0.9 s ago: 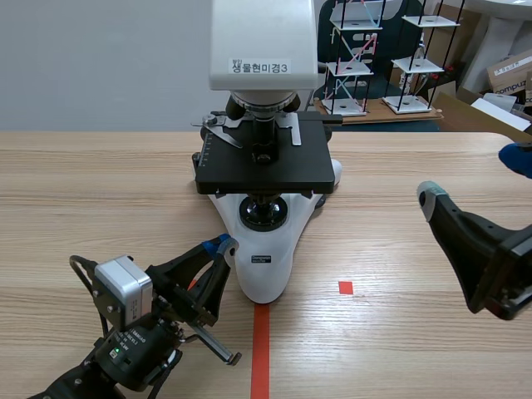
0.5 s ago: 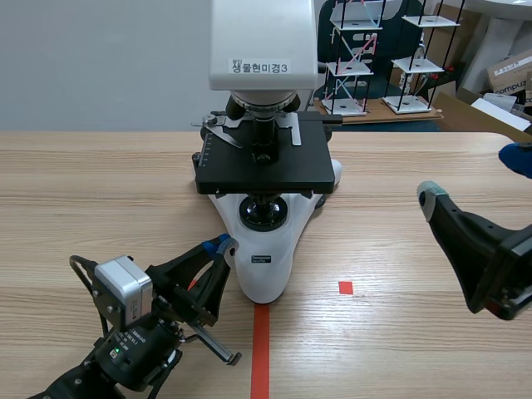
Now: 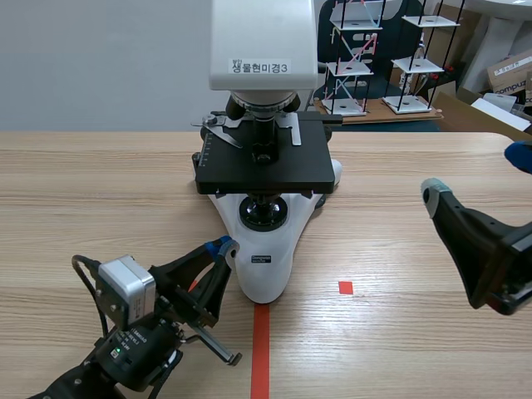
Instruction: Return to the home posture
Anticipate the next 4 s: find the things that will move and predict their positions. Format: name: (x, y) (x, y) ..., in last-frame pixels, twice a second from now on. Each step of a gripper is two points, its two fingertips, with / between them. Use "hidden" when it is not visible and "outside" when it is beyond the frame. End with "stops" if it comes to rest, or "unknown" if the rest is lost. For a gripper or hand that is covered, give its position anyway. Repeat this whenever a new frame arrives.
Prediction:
left gripper: (229, 239)/(235, 244) (160, 254)/(166, 259) (96, 231)/(145, 275) (33, 209)/(124, 291) stops

